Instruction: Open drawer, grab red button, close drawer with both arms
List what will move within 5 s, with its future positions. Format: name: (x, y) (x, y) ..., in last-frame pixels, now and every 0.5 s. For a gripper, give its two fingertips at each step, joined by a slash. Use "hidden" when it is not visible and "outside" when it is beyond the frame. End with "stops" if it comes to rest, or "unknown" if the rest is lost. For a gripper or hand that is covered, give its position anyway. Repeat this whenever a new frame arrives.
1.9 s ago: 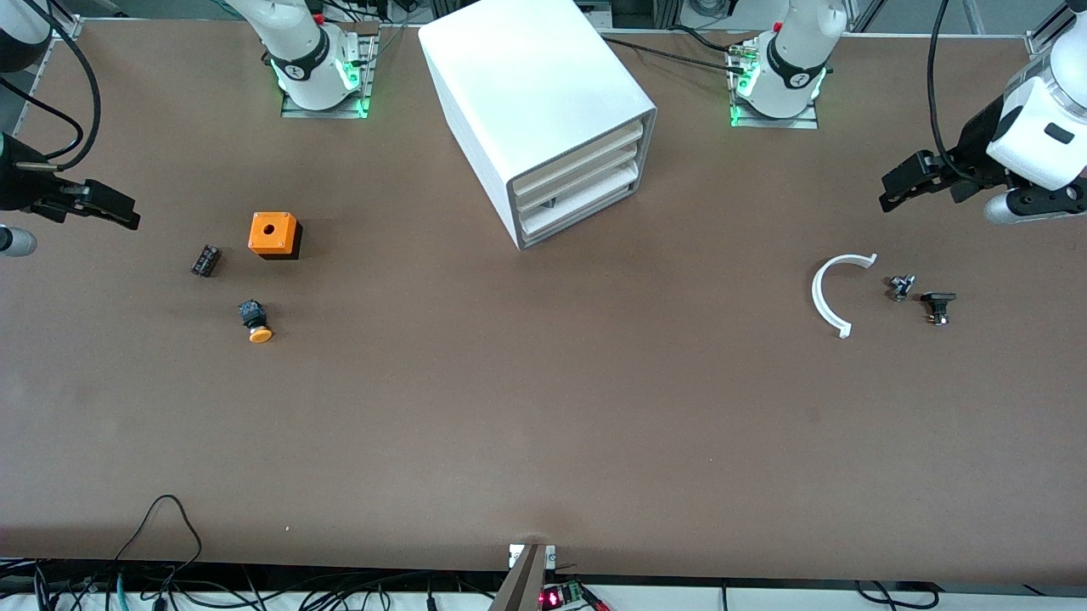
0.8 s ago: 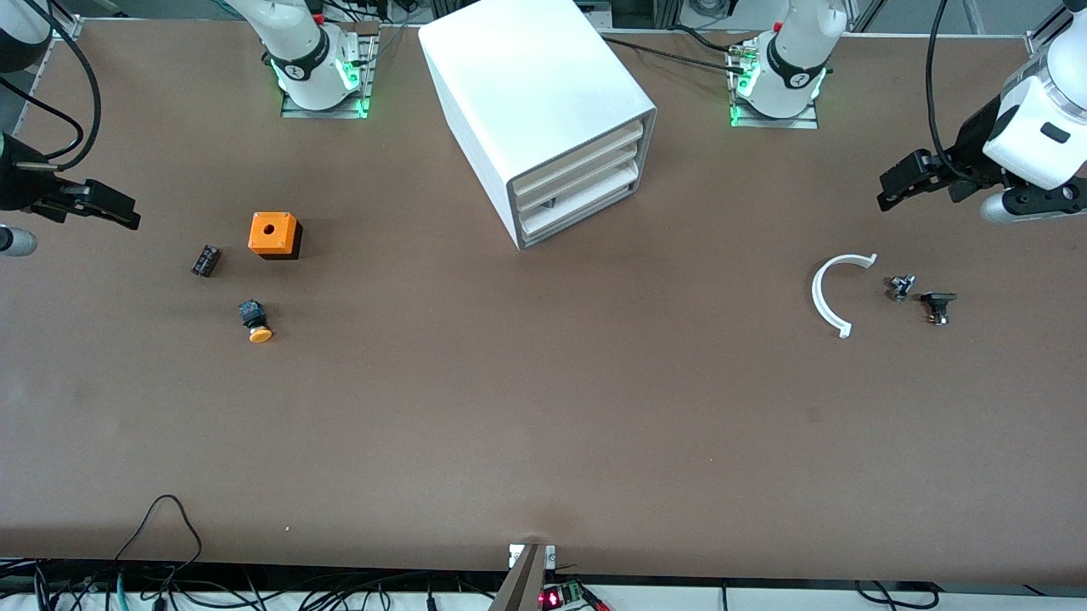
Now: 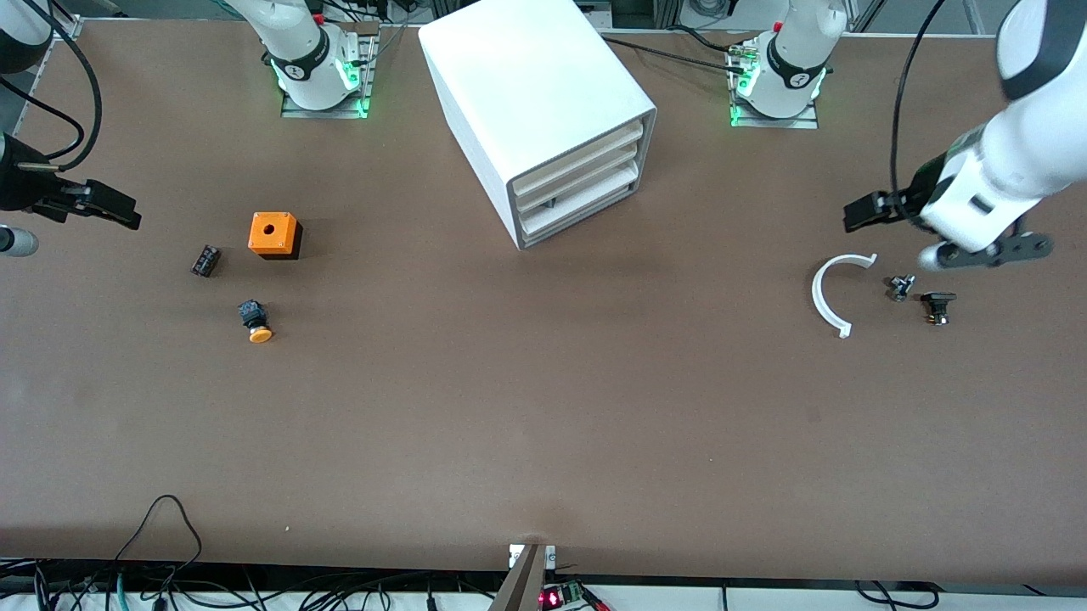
red push button: hidden hidden hidden hidden hidden hidden (588, 192) (603, 214) (594, 217) stops
white drawer: (557, 158) (557, 158) (557, 158) (557, 158) (557, 158) (566, 165) (593, 185) (613, 209) stops
robot's left gripper: (845, 226)/(906, 219) (774, 237)/(823, 238) (703, 237)/(737, 239) (629, 208)/(653, 213) (586, 181)/(613, 189) (580, 175)/(598, 180) (620, 210)/(629, 212) (657, 243)/(667, 246) (696, 267)/(723, 278) (808, 263)/(843, 279) (887, 212)/(933, 232)
robot's right gripper: (67, 216)/(135, 223) (68, 216)/(135, 223) (71, 218)/(138, 223) (69, 228)/(138, 233) (66, 232)/(134, 237) (66, 231)/(133, 237) (69, 232)/(136, 237) (75, 233)/(143, 238) (162, 261)/(226, 255) (351, 281)/(407, 256) (527, 257)/(569, 218)

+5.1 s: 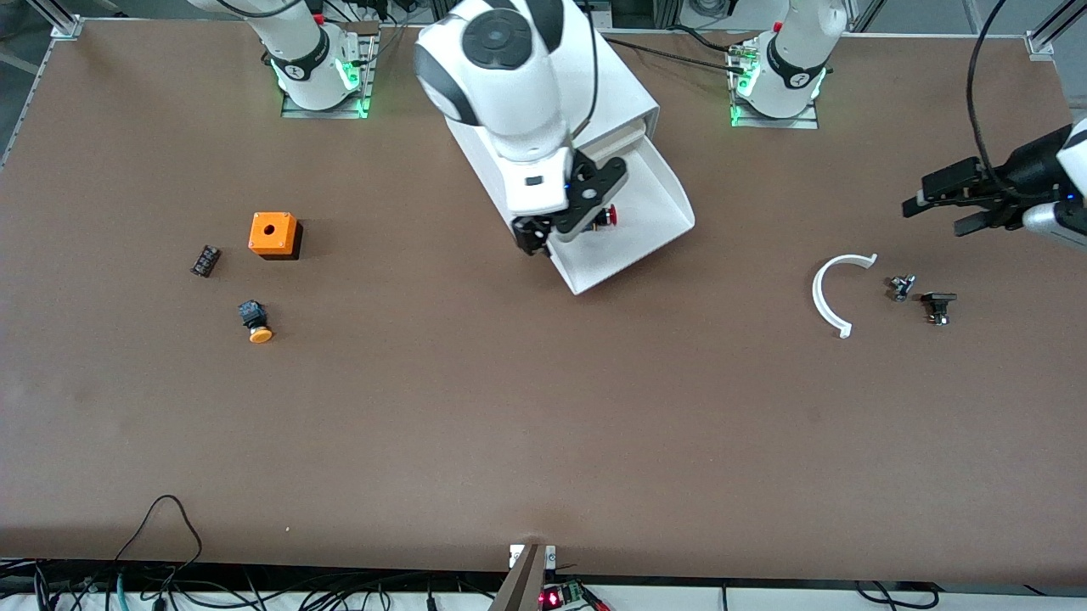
red push button: (594, 217) (594, 217) (594, 217) (593, 217) (593, 217) (593, 217) (593, 217) (593, 217) (594, 227) (581, 234) (544, 263)
robot's left gripper: (903, 212)/(951, 230) (921, 207)/(972, 225) (926, 215)/(976, 231) (925, 214)/(976, 232) (918, 215)/(981, 229) stops
robot's right gripper: (546, 254)/(584, 214) (582, 242)/(604, 197) (566, 238)/(570, 191) (574, 238)/(573, 192) (580, 241)/(577, 196) (581, 241)/(578, 198) (584, 249)/(582, 205) (581, 250)/(579, 206) (581, 244)/(580, 222) (568, 244)/(569, 223) (525, 273)/(533, 253)

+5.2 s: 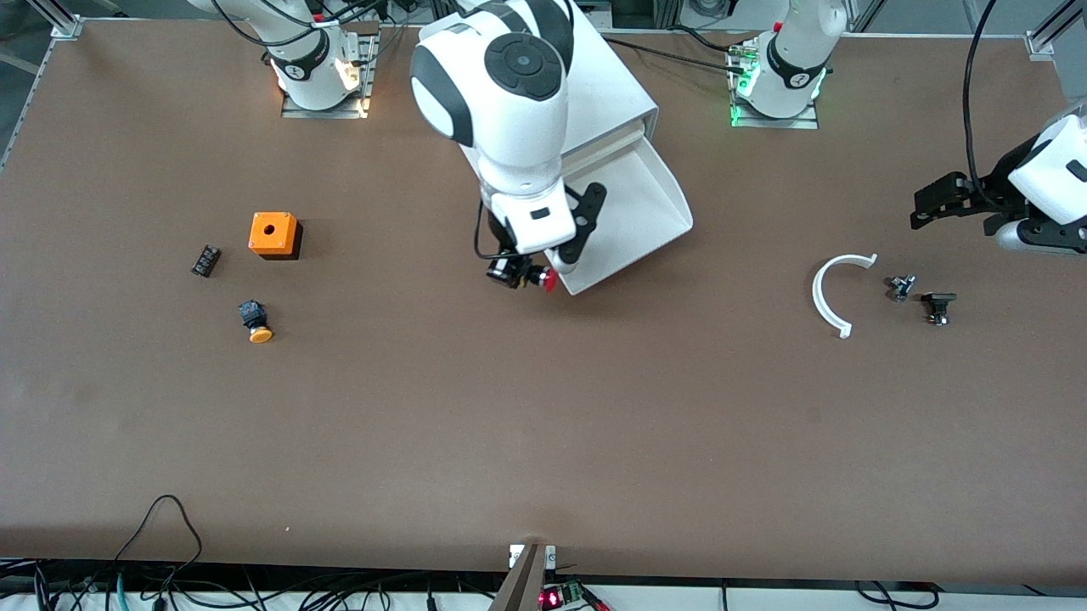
red push button: (530, 275) (430, 313) (368, 311) (337, 314) stops
white drawer: (605, 212) (605, 212) (605, 212) (605, 212) (604, 211) (587, 191) (566, 167) (559, 160) stops
robot's left gripper: (915, 223)/(982, 229) (911, 225)/(977, 229) (817, 262)/(866, 269) (710, 309)/(755, 306) (627, 295)/(669, 282) (614, 248)/(656, 233) (592, 209)/(635, 200) (588, 204)/(632, 196) (587, 207)/(631, 199) (700, 286)/(749, 277) (835, 238)/(897, 244)
robot's right gripper: (507, 287)/(518, 267) (424, 318)/(443, 303) (359, 316)/(383, 308) (326, 316)/(348, 311) (330, 312)/(349, 309) (311, 311)/(342, 306) (286, 301)/(336, 298) (257, 289)/(313, 287) (136, 281)/(198, 281) (143, 248)/(211, 252) (103, 247)/(172, 252)

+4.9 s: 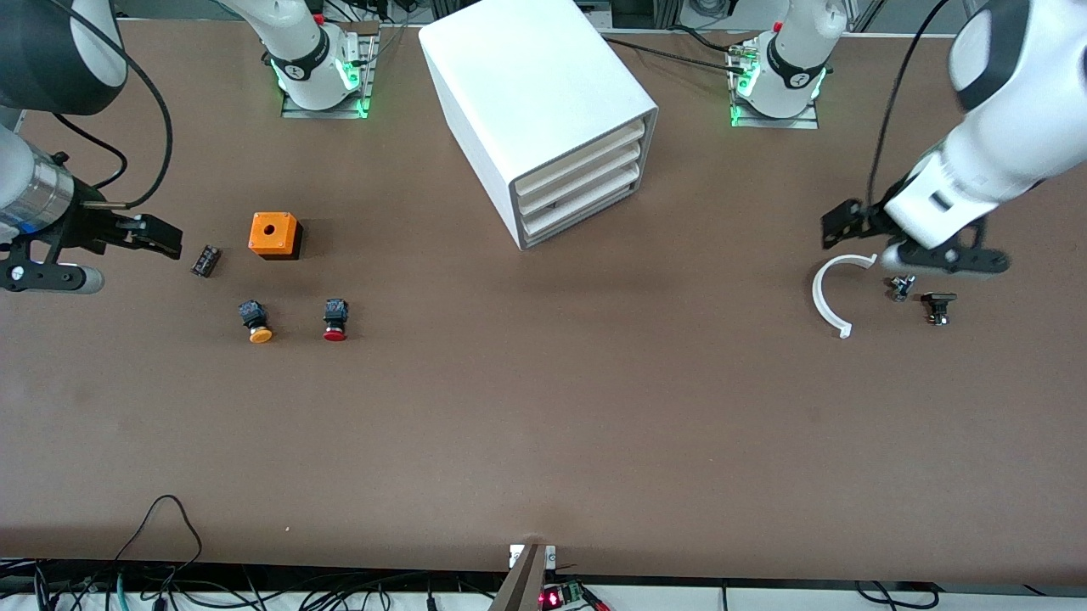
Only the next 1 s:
robot's left gripper: (822, 247)/(881, 252) (898, 199)/(970, 204) (895, 202)/(966, 208)

